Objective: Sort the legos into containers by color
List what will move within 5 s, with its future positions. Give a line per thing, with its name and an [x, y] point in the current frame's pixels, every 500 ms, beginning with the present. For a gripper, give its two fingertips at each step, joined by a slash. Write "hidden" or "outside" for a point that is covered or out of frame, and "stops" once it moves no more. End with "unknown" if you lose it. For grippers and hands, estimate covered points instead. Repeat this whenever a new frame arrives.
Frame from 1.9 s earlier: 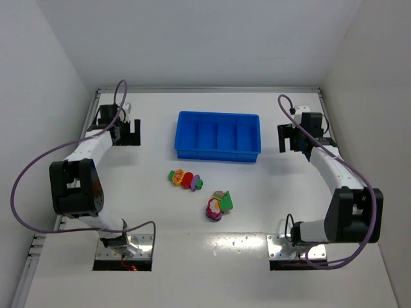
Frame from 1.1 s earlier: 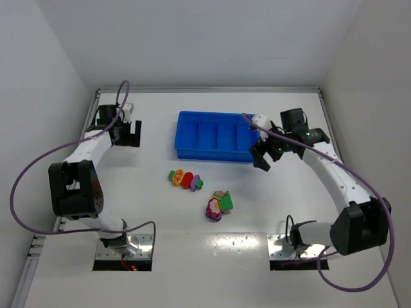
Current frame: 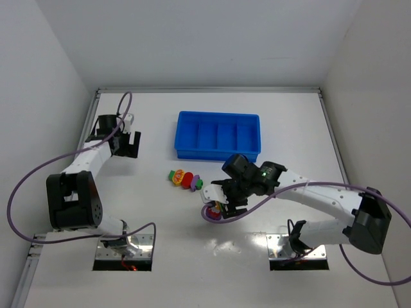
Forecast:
red rounded lego with flower print: [213, 207] [213, 207] [213, 207] [213, 207] hidden hidden hidden [204, 156] [205, 125] [182, 114] [159, 115]
small green square lego: [220, 205] hidden hidden hidden hidden hidden hidden [211, 159] [208, 132] [185, 120] [161, 121]
longer green lego: hidden hidden hidden hidden [227, 201] [227, 201] [226, 199] [218, 166] [213, 139] [189, 128] [166, 129]
small green lego: hidden hidden hidden hidden hidden [225, 203] hidden [214, 161] [211, 136] [187, 125] [164, 126]
robot's left gripper: [114, 150]/[135, 154] [114, 152]/[136, 156] [114, 154]/[135, 158] [114, 160]/[135, 164] [114, 162]/[135, 166] [113, 164]/[134, 168] [114, 165]/[135, 169] [124, 154]/[144, 158] [137, 140]/[155, 145] [153, 138]/[170, 141] [139, 130]/[159, 131]
robot's right gripper: [229, 215]/[222, 196] [226, 217]/[218, 193] [223, 219]/[215, 196] [221, 221]/[213, 199] [218, 221]/[210, 199] [216, 219]/[210, 201] [213, 214]/[209, 199] [196, 166]/[202, 152] [199, 123]/[212, 123] [179, 108]/[192, 111] [154, 111]/[167, 113]

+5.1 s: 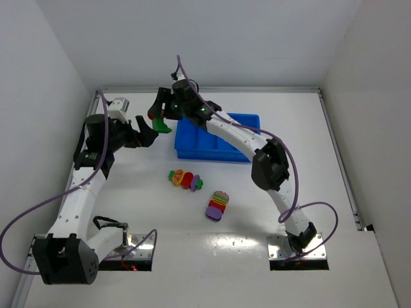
red rounded lego with flower print: [155, 116] [150, 115] [147, 116] [144, 118] [143, 118] [142, 119] [142, 118] [147, 115] [156, 124] [155, 124] [150, 128]
small green square lego: [157, 122] [153, 121] [149, 122] [147, 124] [146, 125] [145, 125] [145, 123] [149, 120] [158, 130] [157, 130] [152, 133]
longer green lego: [162, 130] [157, 129] [154, 130] [152, 131] [150, 132] [149, 134] [149, 142] [146, 145] [134, 150] [143, 160] [143, 160]
small green lego: [161, 126] [156, 126] [152, 127] [150, 128] [148, 129] [147, 130] [147, 139] [145, 141] [134, 147] [144, 157] [146, 157]
robot's left gripper: [138, 131]/[157, 132] [137, 137]/[151, 137] [137, 136]/[151, 135] [137, 134]/[148, 132] [141, 134]/[149, 133] [143, 135]/[148, 134] [143, 144]/[148, 143] [140, 147]/[146, 146] [128, 153]/[136, 150] [131, 154]/[145, 150] [137, 145]/[149, 143]
robot's right gripper: [151, 111]/[164, 113] [145, 111]/[158, 113] [142, 112]/[155, 114] [138, 116]/[151, 118] [137, 115]/[150, 117] [137, 116]/[150, 117] [137, 116]/[151, 117] [143, 111]/[156, 113] [151, 120]/[165, 122] [150, 121]/[163, 122] [146, 124]/[159, 126]

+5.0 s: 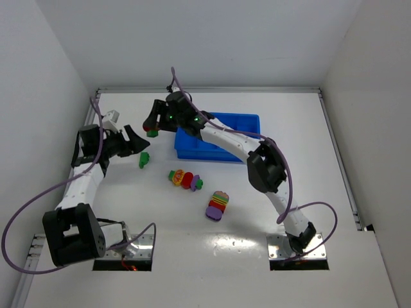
red rounded lego with flower print: [150, 128] [146, 126] [146, 126] [146, 127] [150, 126] [181, 112] [243, 104] [247, 130] [248, 133] [247, 137] [245, 146]
small green square lego: [152, 133] [149, 132] [148, 132] [148, 133] [151, 139] [154, 147] [161, 139] [164, 121] [165, 124] [168, 124] [171, 120]
robot's left gripper: [137, 145]/[149, 143] [142, 136]/[151, 133] [142, 134]/[150, 132] [144, 133]/[149, 132] [147, 140]/[152, 139] [150, 148]/[155, 147] [158, 139]/[163, 139] [159, 121]/[165, 121] [161, 124]/[167, 124] [163, 125]/[169, 125] [167, 120]/[173, 121]
robot's right gripper: [145, 124]/[159, 126] [142, 122]/[155, 125] [141, 122]/[154, 126] [141, 123]/[154, 127] [143, 122]/[156, 125] [177, 107]/[190, 110] [235, 100]/[250, 97] [241, 128]/[254, 125] [242, 132]/[254, 129] stops

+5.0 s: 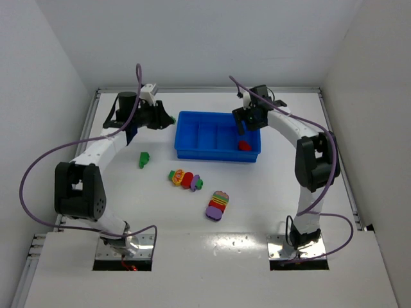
small green square lego: [171, 120] [185, 120] hidden [187, 134] stops
longer green lego: [143, 160] [143, 160] [143, 160] [143, 160] [143, 160] [143, 160] [143, 160] [143, 160] [144, 158] [146, 146] [152, 134]
small green lego: [146, 157] [146, 157] [146, 157] [146, 157] [146, 157] [146, 157] [146, 157] [146, 157] [146, 155] [149, 144] [156, 132]
robot's left gripper: [168, 119]/[174, 120] [182, 119]/[188, 121] [184, 123]/[191, 126] [186, 127]/[195, 130] [170, 110]/[182, 113] [133, 151]/[145, 154] [133, 164]/[145, 166] [138, 165]/[147, 167] [140, 165]/[145, 166] [141, 163]/[144, 163] [152, 142]/[155, 143]
robot's right gripper: [240, 133]/[255, 128] [237, 119]/[255, 114] [243, 114]/[262, 109] [248, 112]/[267, 108] [247, 115]/[266, 110] [240, 115]/[259, 110] [239, 115]/[257, 110] [240, 116]/[259, 111] [240, 117]/[259, 112] [235, 116]/[253, 112] [204, 111]/[216, 115]

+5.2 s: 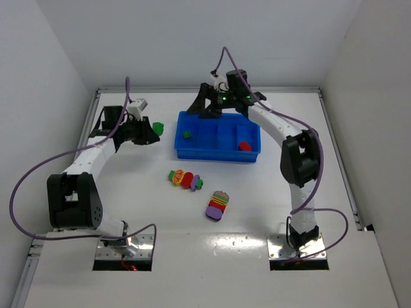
longer green lego: [156, 129] [159, 123] [158, 122] [157, 121] [155, 121] [139, 122] [124, 122] [133, 117] [154, 115] [173, 118] [187, 129]
small green lego: [161, 127] [163, 121] [162, 120] [161, 119] [159, 120] [166, 116] [174, 114] [190, 127] hidden hidden hidden
robot's left gripper: [157, 138]/[160, 138] [160, 131]/[163, 132] [160, 131]/[163, 131] [159, 130]/[161, 130] [153, 130]/[156, 130] [151, 130]/[154, 130] [126, 133]/[129, 132] [133, 126]/[136, 126] [155, 125]/[157, 125] [182, 125]/[184, 126] [184, 127]/[191, 128]
robot's right gripper: [187, 113]/[199, 117] [167, 116]/[178, 118] [159, 119]/[169, 120] [158, 120]/[163, 120] [157, 120]/[162, 121] [158, 121]/[162, 122] [173, 114]/[177, 114] [189, 128]/[195, 127] [188, 131]/[200, 127] [219, 103]/[236, 101] [241, 106]/[259, 105]

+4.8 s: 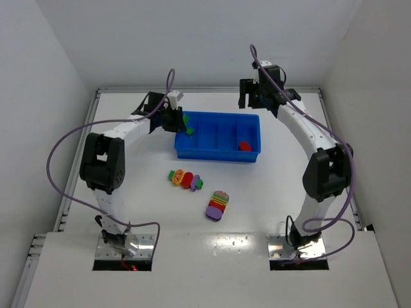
longer green lego: [185, 120] [189, 143] stops
green, orange, red and purple lego stack: [186, 180] [186, 180] [186, 180] [186, 180] [186, 180] [186, 180] [186, 180] [188, 179] [191, 169] [194, 161] [193, 158]
robot's left gripper: [183, 129]/[187, 129] [182, 124]/[191, 125] [158, 133]/[170, 146] [161, 170]/[160, 188] [169, 163]/[166, 180] [176, 164]/[171, 180] [177, 169]/[173, 182] [177, 175]/[174, 181] [178, 167]/[178, 174] [180, 161]/[181, 169] [178, 159]/[180, 167]
robot's right gripper: [240, 103]/[258, 102] [240, 110]/[258, 108] [233, 147]/[244, 137] [233, 150]/[244, 139] [236, 150]/[246, 139] [237, 149]/[248, 137] [238, 147]/[249, 136] [238, 147]/[250, 136] [232, 147]/[243, 139] [210, 137]/[217, 142] [201, 142]/[205, 149]

